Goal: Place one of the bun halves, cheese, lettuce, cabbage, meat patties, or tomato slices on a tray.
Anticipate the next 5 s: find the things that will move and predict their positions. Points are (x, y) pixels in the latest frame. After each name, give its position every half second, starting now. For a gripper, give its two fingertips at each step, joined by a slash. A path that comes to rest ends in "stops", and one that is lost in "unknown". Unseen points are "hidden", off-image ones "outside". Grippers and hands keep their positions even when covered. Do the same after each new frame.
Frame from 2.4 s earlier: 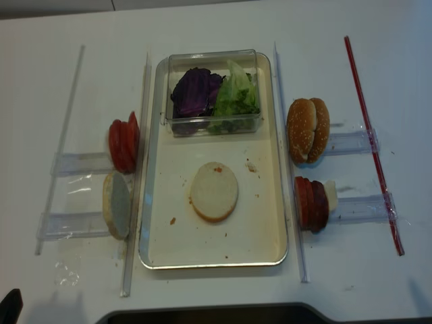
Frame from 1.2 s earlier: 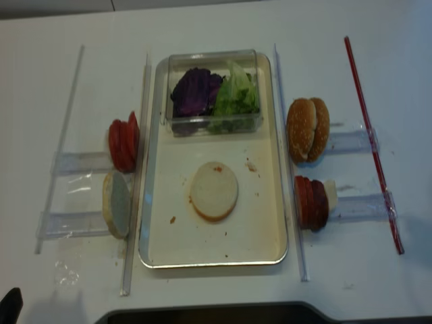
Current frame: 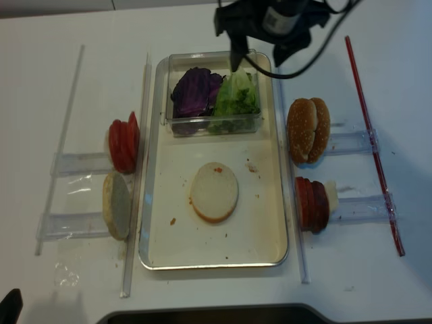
green lettuce leaf: (236, 97) (236, 97) (236, 97) (236, 99) (238, 99) (239, 99) (239, 94) (237, 77) (231, 47) (246, 88) (225, 154)
right gripper: (234, 72)/(277, 66) (224, 85)/(263, 81) (218, 99)/(253, 95) (219, 106)/(248, 101) (224, 104)/(242, 101) (228, 102)/(237, 101) (230, 90)/(234, 90) (232, 64)/(236, 64) (234, 33)/(239, 32) (242, 75)/(248, 73) (217, 141)/(223, 140)

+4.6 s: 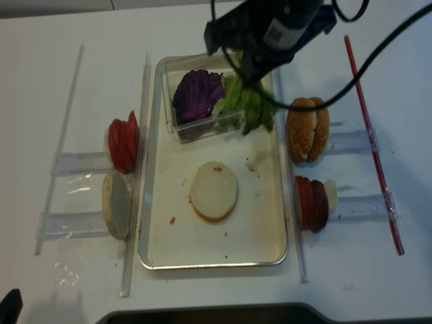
green lettuce leaf: (250, 99) (220, 166) (214, 184) (212, 189) (208, 191) stops
right gripper: (244, 86)/(250, 84) (212, 153)/(217, 152) (210, 175)/(215, 173) (206, 183)/(221, 177) (196, 188)/(234, 170) (185, 177)/(231, 156) (192, 140)/(240, 123) (266, 117)/(305, 103) (365, 104)/(391, 93) (431, 127)/(431, 115) outside

